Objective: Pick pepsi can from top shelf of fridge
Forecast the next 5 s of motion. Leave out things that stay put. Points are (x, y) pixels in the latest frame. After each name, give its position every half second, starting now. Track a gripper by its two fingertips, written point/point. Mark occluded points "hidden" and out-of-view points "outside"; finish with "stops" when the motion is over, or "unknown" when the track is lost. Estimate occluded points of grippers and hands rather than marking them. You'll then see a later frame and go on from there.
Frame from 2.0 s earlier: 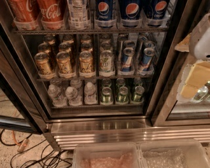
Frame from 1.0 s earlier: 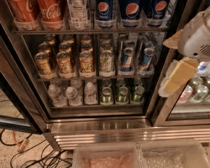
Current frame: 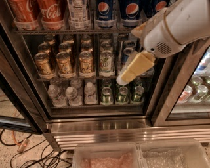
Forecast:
robot gripper with yellow fingers: (119, 82)/(132, 32) (115, 76)/(132, 29) (112, 70)/(133, 25) (108, 65)/(133, 23) (102, 64)/(131, 25) (94, 59)/(127, 26) (88, 52)/(125, 24) (85, 47)/(124, 21) (82, 43)/(122, 19) (80, 38)/(121, 16) (81, 33)/(117, 15)

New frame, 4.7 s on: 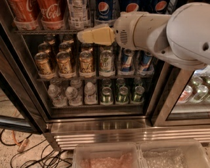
robot gripper with yellow fingers: (79, 36)/(121, 14) (81, 32)/(116, 15) (85, 29)/(117, 14) (87, 27)/(120, 11) (86, 23)/(118, 10) (83, 23)/(116, 11) (85, 21)/(117, 10) (90, 19)/(116, 10) (97, 17)/(115, 10) (95, 17)/(115, 10) (93, 18)/(115, 10)

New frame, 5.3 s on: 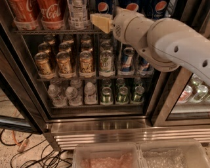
blue Pepsi can: (104, 11) (105, 11) (105, 11) (105, 10) (105, 10) (105, 10) (105, 10) (103, 8) (102, 5) (104, 4) (103, 6)
robot gripper with yellow fingers: (91, 18)/(117, 9) (93, 16)/(118, 8) (93, 15)/(118, 7) (95, 14)/(117, 7) (96, 14)/(117, 8) (95, 14)/(117, 7) (95, 14)/(117, 7) (93, 12)/(115, 4) (92, 8)/(115, 1) (94, 6)/(116, 0) (92, 9)/(116, 1)

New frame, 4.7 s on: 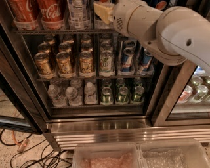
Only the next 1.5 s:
blue Pepsi can: (105, 4) (102, 8) (100, 11) (98, 13)
robot gripper with yellow fingers: (94, 6)/(117, 0) (91, 10)/(115, 1) (88, 14)/(113, 2) (85, 17)/(112, 3)

